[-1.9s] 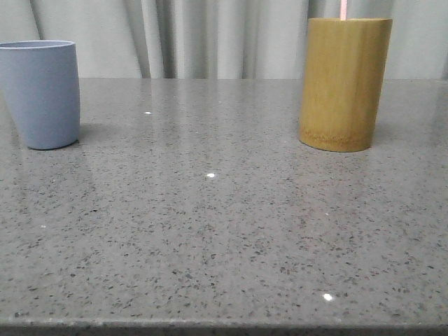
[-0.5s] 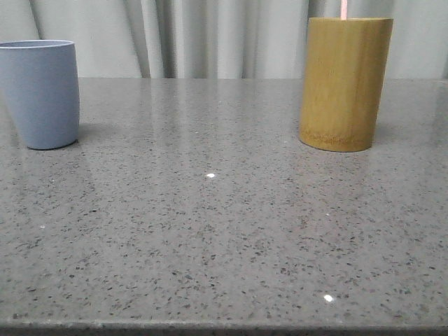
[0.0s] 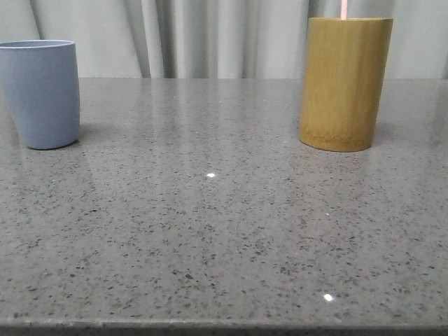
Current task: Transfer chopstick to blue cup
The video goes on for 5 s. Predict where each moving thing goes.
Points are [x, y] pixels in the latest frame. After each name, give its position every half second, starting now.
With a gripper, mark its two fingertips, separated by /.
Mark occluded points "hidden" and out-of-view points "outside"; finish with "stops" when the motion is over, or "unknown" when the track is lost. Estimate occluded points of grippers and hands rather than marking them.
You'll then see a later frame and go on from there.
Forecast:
blue cup: [41, 93] [41, 93] [41, 93] [41, 93] [41, 93] [45, 82] [52, 63] [88, 62] [142, 74] [196, 85] [207, 88]
black gripper: outside outside outside outside [0, 74]/[31, 64] [3, 63]/[31, 54] [7, 47]/[30, 38] [42, 48]/[63, 39] [97, 62]/[120, 52] [153, 75]/[176, 66] outside

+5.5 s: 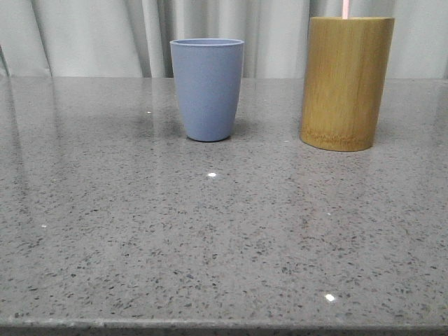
pink chopstick: [343, 43] [343, 43] [343, 43] [343, 43] [350, 33] [356, 19] [342, 1] hidden hidden [203, 31] [190, 42]

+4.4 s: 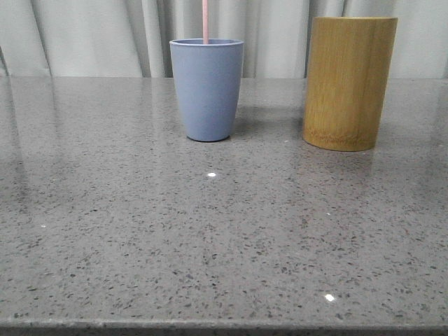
pink chopstick: [205, 29] [193, 40] stops

